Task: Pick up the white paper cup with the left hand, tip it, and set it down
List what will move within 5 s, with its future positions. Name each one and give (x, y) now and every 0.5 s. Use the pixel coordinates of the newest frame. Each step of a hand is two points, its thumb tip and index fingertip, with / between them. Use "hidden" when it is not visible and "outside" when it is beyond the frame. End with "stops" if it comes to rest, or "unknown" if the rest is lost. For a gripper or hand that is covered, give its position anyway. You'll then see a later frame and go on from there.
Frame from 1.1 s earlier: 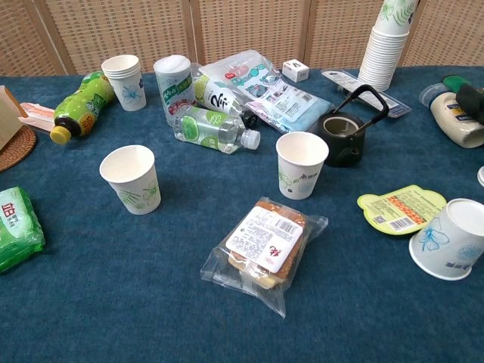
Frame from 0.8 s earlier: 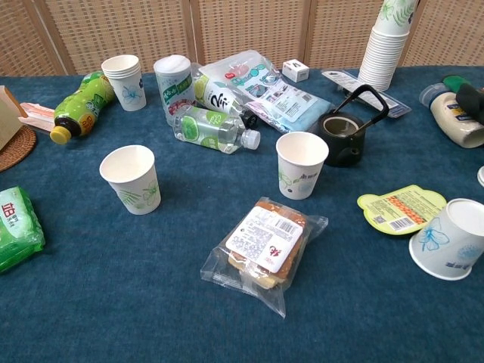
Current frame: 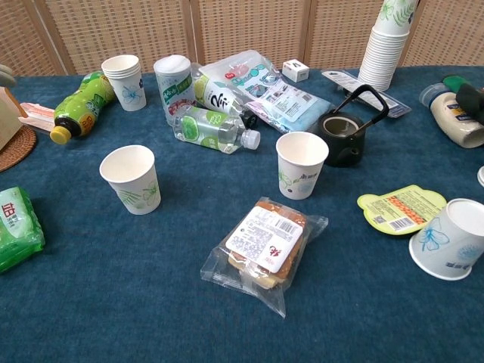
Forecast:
white paper cup with green leaf print: (132, 180) (132, 180) (132, 180) (132, 180) (132, 181) (151, 176) (188, 168) (172, 181) (163, 184) stops
left robot hand: outside (75, 197)/(129, 117) (134, 205)/(182, 132) (139, 207)/(183, 136) (142, 203)/(181, 135) (164, 191)/(191, 127) (200, 176)/(210, 112) (176, 191)/(193, 126) (154, 204)/(186, 132) (170, 213)/(204, 145) (179, 215)/(209, 156)

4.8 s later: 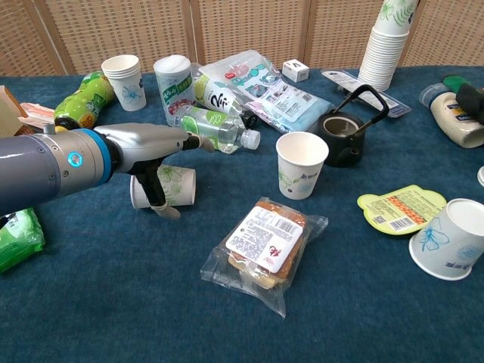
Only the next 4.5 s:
white paper cup with green leaf print: (163, 184) (163, 184) (161, 186) (174, 169) (186, 154) (183, 166) (173, 176) (154, 192) stops
left robot hand: (179, 217)/(213, 150) (178, 212)/(204, 165) (181, 206)/(200, 171) (198, 185)/(211, 146) (211, 157)/(216, 116) (208, 169)/(210, 127) (198, 186)/(204, 137) (185, 190)/(196, 127) (154, 161)/(171, 93) (0, 140)/(38, 83)

